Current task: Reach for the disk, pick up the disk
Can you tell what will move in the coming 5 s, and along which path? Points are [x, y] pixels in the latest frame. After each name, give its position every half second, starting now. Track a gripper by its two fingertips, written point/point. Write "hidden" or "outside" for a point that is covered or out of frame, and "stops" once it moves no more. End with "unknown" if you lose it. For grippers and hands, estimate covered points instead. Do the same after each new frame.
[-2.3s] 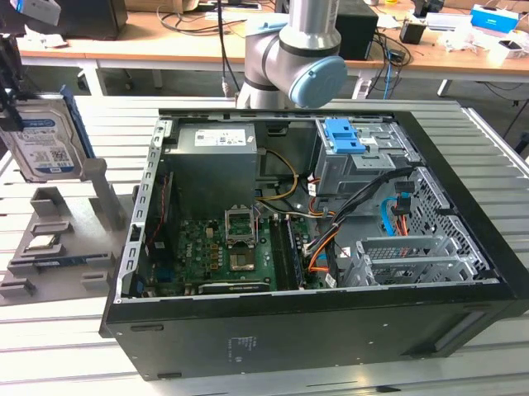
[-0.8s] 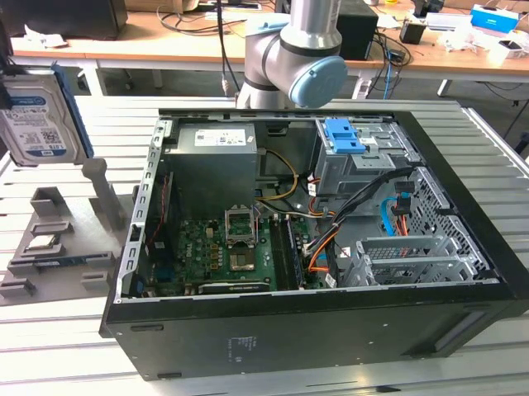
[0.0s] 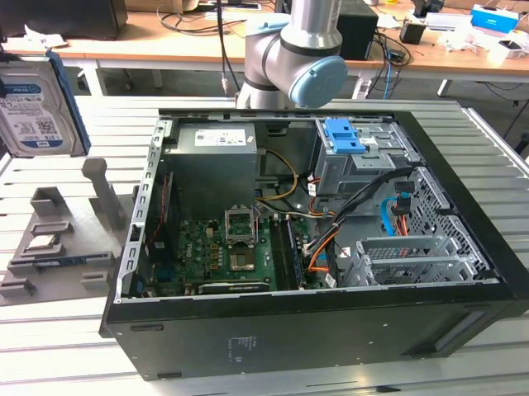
hard disk in blue caddy: [35, 106] [32, 99] [28, 91] [25, 84] [22, 78] [18, 70] [13, 59] [10, 51] [7, 45] [12, 45] [17, 45]

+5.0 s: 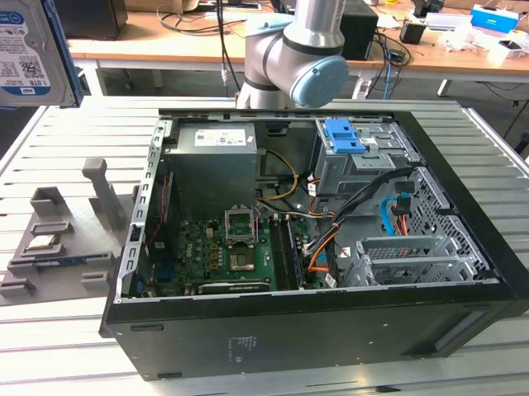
hard disk in blue caddy: [17, 45] [31, 46] [46, 47] [60, 48] [78, 48] [95, 49] [113, 50] [133, 50] [153, 51] [173, 52] [193, 52]
gripper: outside outside [7, 20]/outside [22, 20]/[14, 29] [40, 21]/[33, 30] [58, 22]/[51, 31] [80, 22]/[75, 31] [98, 23]/[93, 32] [125, 24]/[122, 33] [141, 24]/[139, 33] [164, 25]/[163, 34]

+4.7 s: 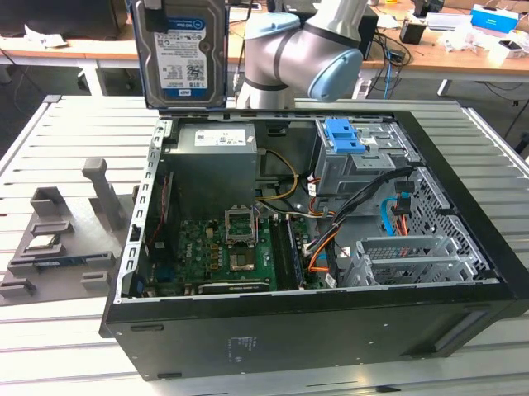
hard disk in blue caddy: [181, 52] [200, 53] [220, 53] [240, 54] [245, 54] [251, 55] [257, 56] [261, 57] [262, 59] stops
gripper: [152, 25]/[150, 34] [172, 25]/[171, 34] [189, 26]/[189, 35] [213, 27]/[214, 35] [230, 27]/[232, 36] [233, 27]/[235, 36] [233, 29]/[235, 38] [233, 32]/[235, 41] stops

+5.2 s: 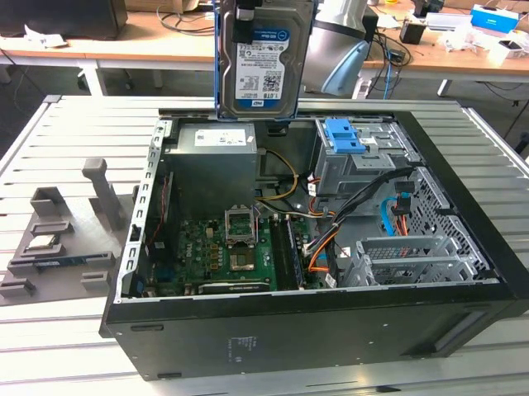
hard disk in blue caddy: [263, 63] [263, 63] [263, 64] [263, 65] [264, 66] [264, 67] [264, 69] [265, 72] [266, 76] [266, 79] [267, 84]
gripper: [233, 36]/[235, 45] [233, 36]/[236, 46] [233, 37]/[236, 46] [233, 37]/[236, 47] [233, 39]/[236, 48] [233, 40]/[236, 50] [234, 42]/[236, 52] [234, 45]/[236, 55] [234, 49]/[236, 60] [234, 54]/[237, 64] [234, 58]/[237, 69]

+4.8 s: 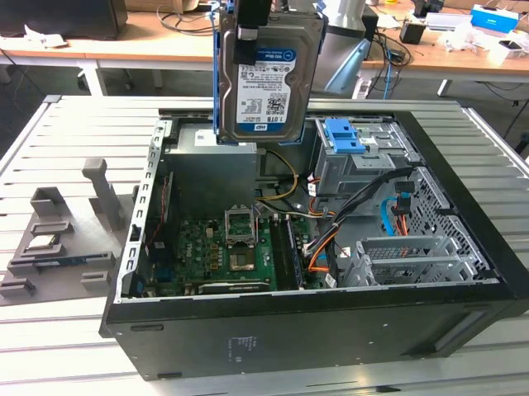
hard disk in blue caddy: [267, 82] [268, 87] [268, 91] [269, 95] [270, 98] [270, 102] [271, 107] [272, 112] [273, 115] [274, 121] [276, 127]
gripper: [234, 56]/[237, 67] [234, 60]/[237, 71] [235, 65]/[237, 76] [235, 67]/[237, 79] [235, 71]/[238, 83] [235, 74]/[238, 87] [235, 79]/[238, 92] [236, 83]/[238, 96] [236, 87]/[239, 101] [236, 91]/[239, 105] [236, 97]/[239, 112]

